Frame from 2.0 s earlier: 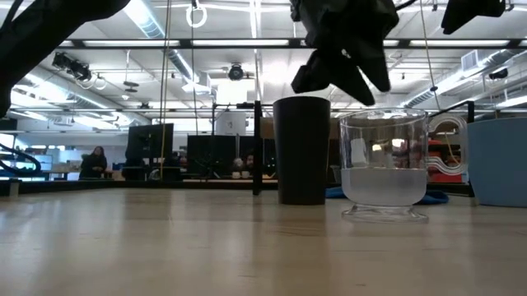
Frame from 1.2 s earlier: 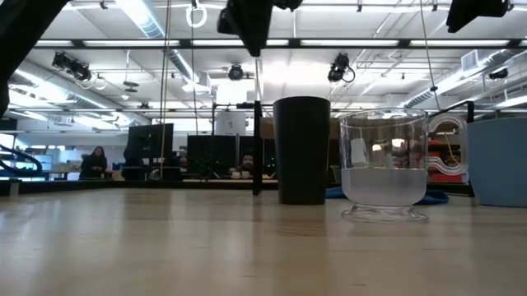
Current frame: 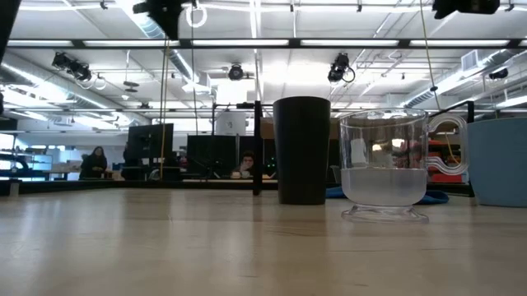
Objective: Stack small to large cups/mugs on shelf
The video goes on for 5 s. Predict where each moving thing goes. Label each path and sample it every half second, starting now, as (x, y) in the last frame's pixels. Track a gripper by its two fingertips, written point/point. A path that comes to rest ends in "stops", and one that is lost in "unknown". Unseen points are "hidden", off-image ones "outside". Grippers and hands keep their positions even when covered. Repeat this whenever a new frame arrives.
clear glass mug: (390, 164) (390, 164) (390, 164) (390, 164) (390, 164) (390, 164) (390, 164) (391, 164) (395, 164) (399, 154) (403, 138)
robot's left gripper: (175, 40)/(179, 40) (139, 92)/(141, 91) (119, 130)/(122, 129) (116, 129)/(118, 127) (118, 129)/(119, 127) stops
robot's right gripper: outside/(450, 5) outside outside/(441, 2) outside/(417, 8) (428, 40)/(429, 51) (398, 97)/(400, 103) (382, 94)/(384, 101) (395, 114)/(397, 120) (394, 125)/(396, 132) (394, 131)/(397, 137) (390, 135)/(390, 135)

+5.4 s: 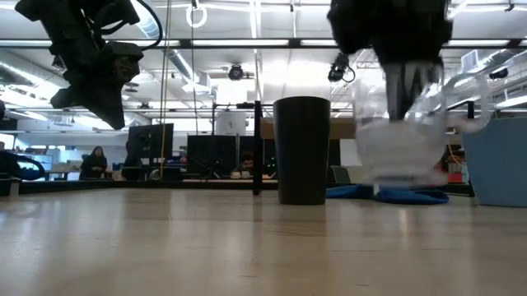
clear glass mug: (407, 125) (396, 101) (385, 77) (388, 74) (401, 86) (408, 97) (403, 102) stops
robot's right gripper: (397, 109)/(397, 109) (397, 34)/(397, 34) (385, 49)/(385, 49) (404, 65)/(404, 65) (412, 76)/(412, 76) (427, 82)/(427, 82) (421, 90)/(421, 90) (421, 90)/(422, 90) (420, 90)/(423, 90) stops

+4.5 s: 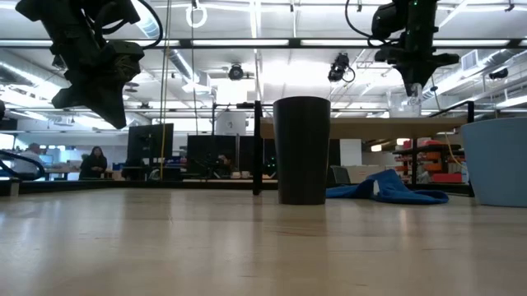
light blue cup: (506, 162) (506, 162) (506, 162) (506, 162) (506, 162) (506, 162) (505, 162) (505, 161) (503, 161) (494, 161) (456, 111)
robot's right gripper: (418, 90)/(424, 90) (417, 89)/(426, 90) (424, 73)/(433, 74) (444, 24)/(452, 31) outside outside outside (525, 124)/outside (516, 128)/(525, 128) (514, 131)/(515, 131) (488, 96)/(488, 97)

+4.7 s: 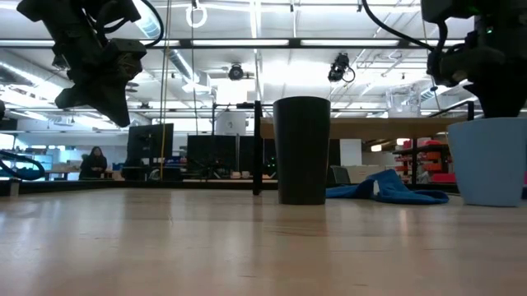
light blue cup: (490, 161) (434, 77) (385, 15) (363, 44) (340, 72) (338, 85) (365, 91) (356, 99) (354, 99) stops
robot's right gripper: (512, 131)/(513, 131) (475, 45)/(476, 45) outside (369, 24)/(369, 24) (360, 52)/(360, 52) (355, 64)/(355, 64) (383, 70)/(384, 70) (374, 80)/(374, 80) (371, 80)/(371, 80) (368, 80)/(369, 80) (365, 79)/(367, 80)

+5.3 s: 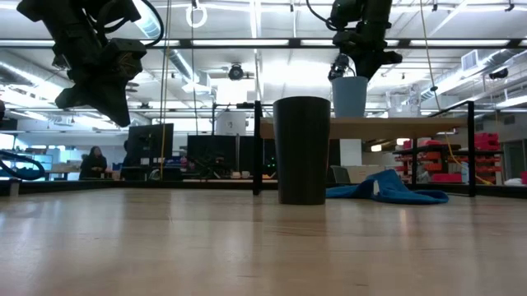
robot's right gripper: (365, 79)/(367, 80) (365, 79)/(368, 80) (363, 78)/(369, 80) (363, 78)/(369, 81) (359, 67)/(365, 69) (350, 3)/(355, 10) outside (327, 20)/(333, 30) (310, 72)/(317, 78) (310, 93)/(316, 97) (310, 95)/(316, 100)

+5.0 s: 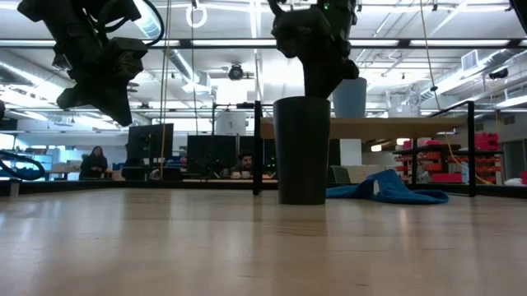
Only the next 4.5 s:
tall black cup: (301, 150) (307, 150) (309, 148) (296, 109) (301, 25) (312, 27) (313, 56) (310, 74) (305, 85) (301, 91)
robot's right gripper: (310, 95)/(316, 100) (317, 109)/(323, 112) (320, 110)/(321, 111) (309, 80)/(309, 81) outside (334, 5)/(334, 5) (326, 30)/(327, 30) (321, 49)/(321, 49) (317, 62)/(317, 62) (316, 67)/(316, 67)

